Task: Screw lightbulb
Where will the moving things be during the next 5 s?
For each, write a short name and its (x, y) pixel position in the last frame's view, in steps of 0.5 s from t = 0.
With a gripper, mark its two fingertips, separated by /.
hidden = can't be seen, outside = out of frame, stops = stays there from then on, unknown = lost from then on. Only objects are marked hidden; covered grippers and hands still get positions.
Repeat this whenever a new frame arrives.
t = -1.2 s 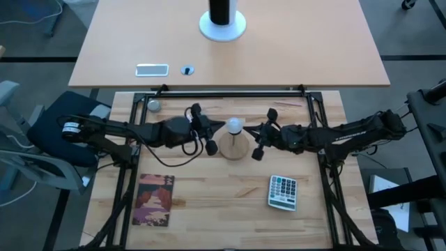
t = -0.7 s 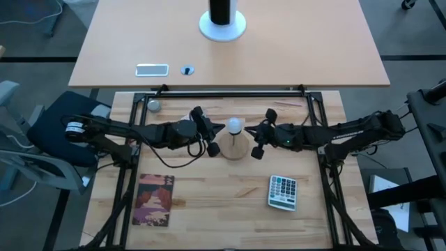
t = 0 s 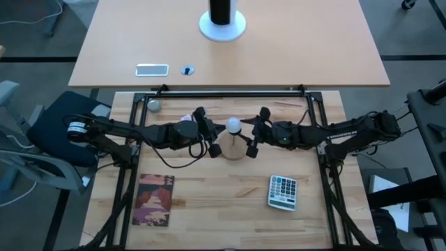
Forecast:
white light bulb: (233, 125) (236, 125) (236, 124) (237, 125) (238, 126) (242, 125) (259, 122) (266, 132) hidden hidden (263, 144)
robot's left gripper: (227, 127)/(227, 127) (228, 127)/(228, 127) (230, 127)/(230, 127) (232, 131)/(232, 131) (233, 131)/(233, 131) (232, 130)/(232, 130) (231, 127)/(231, 127) (219, 125)/(219, 125) (207, 129)/(207, 129) (206, 130)/(206, 130) (199, 128)/(199, 128)
robot's right gripper: (236, 132)/(240, 120) (235, 131)/(239, 120) (234, 129)/(237, 120) (233, 132)/(235, 122) (233, 132)/(235, 125) (237, 128)/(239, 122) (257, 124)/(260, 118) (265, 143)/(268, 139) (266, 149)/(268, 144) (264, 149)/(268, 141) (270, 141)/(274, 134)

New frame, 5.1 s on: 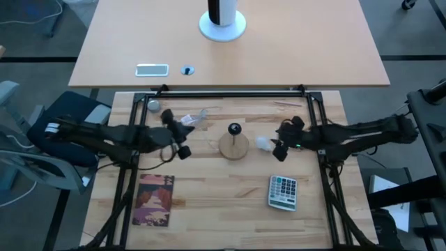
robot's left gripper: (195, 128)/(195, 128) (186, 127)/(186, 127) (182, 127)/(182, 127) (177, 138)/(177, 138) (176, 141)/(176, 141) (178, 145)/(178, 145) (180, 147)/(180, 147) (182, 150)/(182, 150) (183, 152)/(183, 152) stops
robot's right gripper: (270, 140)/(275, 132) (273, 137)/(276, 129) (286, 132)/(287, 126) (290, 136)/(290, 132) (287, 139)/(288, 136) (282, 144)/(282, 143) stops

